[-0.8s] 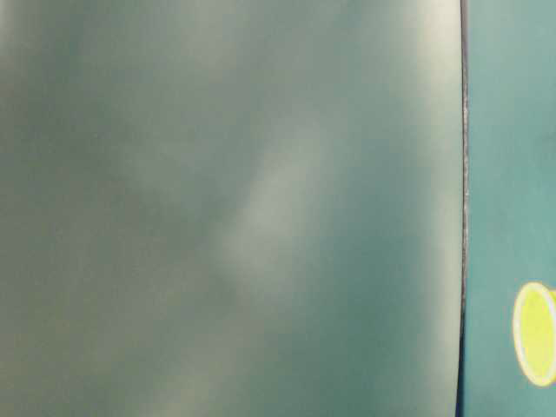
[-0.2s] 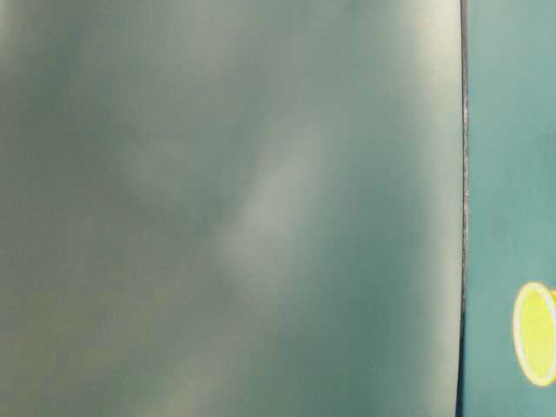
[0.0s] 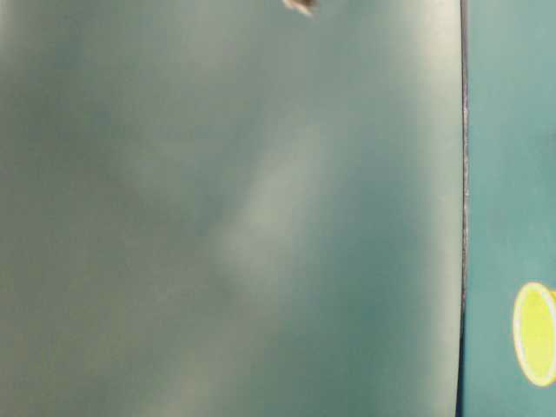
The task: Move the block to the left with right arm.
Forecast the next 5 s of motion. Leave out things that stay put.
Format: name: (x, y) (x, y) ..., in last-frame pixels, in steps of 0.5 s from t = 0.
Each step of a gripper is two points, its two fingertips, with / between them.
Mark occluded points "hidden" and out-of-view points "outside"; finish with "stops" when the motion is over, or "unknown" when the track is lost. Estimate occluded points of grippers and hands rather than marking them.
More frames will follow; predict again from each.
orange block: hidden hidden hidden hidden hidden hidden hidden hidden (524, 161) (455, 185) (413, 287)
black robot gripper: (313, 9)/(309, 15) (430, 65)/(426, 74) (531, 114)/(511, 121) (541, 112)/(528, 120) (550, 110)/(546, 119) (554, 102)/(554, 109) (554, 101)/(554, 102) (554, 130)/(554, 131) (530, 171)/(528, 171) (462, 196)/(455, 197) (419, 295)/(411, 295)

